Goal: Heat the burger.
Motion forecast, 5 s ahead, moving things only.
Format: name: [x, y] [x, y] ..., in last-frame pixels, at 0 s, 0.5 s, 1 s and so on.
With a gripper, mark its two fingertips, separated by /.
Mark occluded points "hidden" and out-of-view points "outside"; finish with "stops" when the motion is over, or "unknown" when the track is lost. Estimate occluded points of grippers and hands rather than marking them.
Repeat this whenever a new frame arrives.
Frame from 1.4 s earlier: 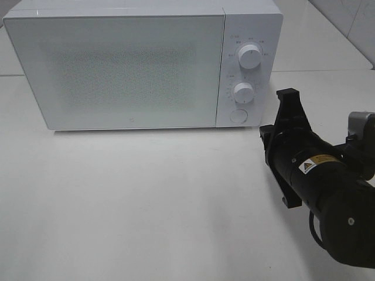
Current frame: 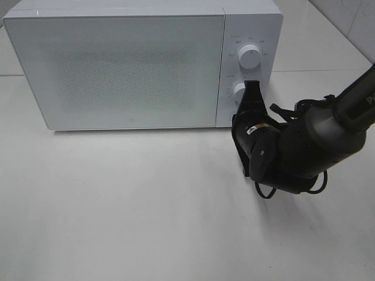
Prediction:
white microwave door: [120, 73] [120, 73] [120, 73] [120, 73] [103, 104] [68, 126] [51, 134] [41, 138] stops
right gripper: [238, 117]/[239, 122] [238, 116]/[239, 121] [238, 116]/[239, 120] [238, 115]/[238, 119] [237, 115]/[237, 119] [237, 115]/[237, 120] [230, 116]/[231, 121] [216, 116]/[217, 124] [190, 116]/[189, 129] [225, 128]/[221, 147] [246, 126]/[240, 156]

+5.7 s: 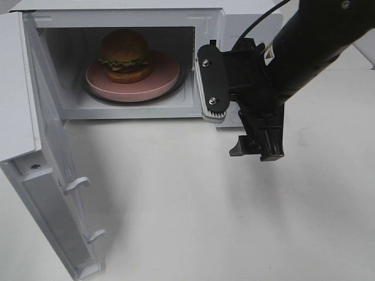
pink plate: [133, 76] [133, 76] [133, 76] [133, 76] [133, 76] [134, 76] [140, 76] [137, 82] [133, 88] [144, 99] [165, 111]
burger: [125, 56] [125, 56] [125, 56] [125, 56] [125, 56] [126, 56] [135, 55] [132, 61] [129, 66] [138, 74] [156, 83]
right gripper: [236, 114]/[231, 153] [203, 98]/[200, 135] [175, 87]/[173, 121] [157, 84]/[155, 115] [148, 84]/[146, 112] [150, 88]/[149, 105] [152, 91]/[152, 98] [151, 100]/[150, 108] [149, 109]/[148, 117] [169, 121]/[168, 129] [197, 133]/[196, 141]

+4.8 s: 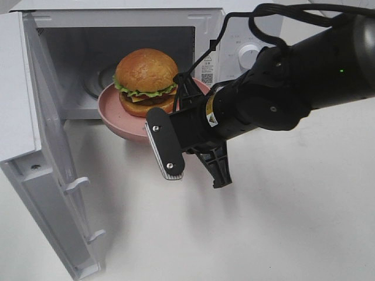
pink plate: [156, 109] [179, 115] [219, 128] [267, 141] [327, 147] [364, 145] [373, 144] hidden hidden hidden hidden
burger: [147, 83] [168, 83] [208, 94] [256, 104] [315, 108] [347, 108] hidden hidden hidden hidden hidden
right gripper: [184, 130]/[183, 138] [216, 137]/[215, 146] [260, 154]/[259, 164] [310, 173]/[308, 186] [346, 186]/[342, 202] outside outside [374, 184]/[374, 196] [374, 180]/[374, 192] [374, 180]/[374, 191] [374, 186]/[374, 196]

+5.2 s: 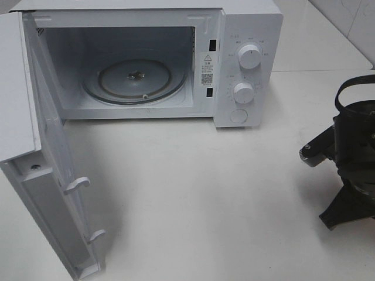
right gripper: [374, 188]/[374, 198] [374, 197]/[373, 207] [371, 201]/[366, 218] [357, 191]/[352, 221] [327, 174]/[330, 208] [345, 191]/[350, 211] outside outside outside outside outside

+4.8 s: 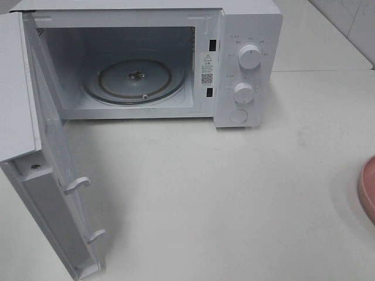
white microwave door: [41, 138] [41, 138] [41, 138] [41, 138] [41, 138] [41, 138] [41, 138] [41, 138] [85, 121] [115, 94] [120, 76]
left gripper: outside outside outside outside outside outside outside outside [47, 105]/[49, 110] [88, 93]/[90, 97] [120, 77]/[123, 81]

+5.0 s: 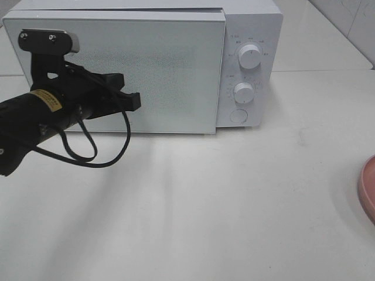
left gripper: [120, 77]/[123, 81] [151, 66]/[155, 69] [176, 67]/[180, 70] [184, 67]/[188, 70] [186, 88]/[190, 91] [165, 96]/[171, 99] [73, 49]/[79, 53] outside outside outside outside

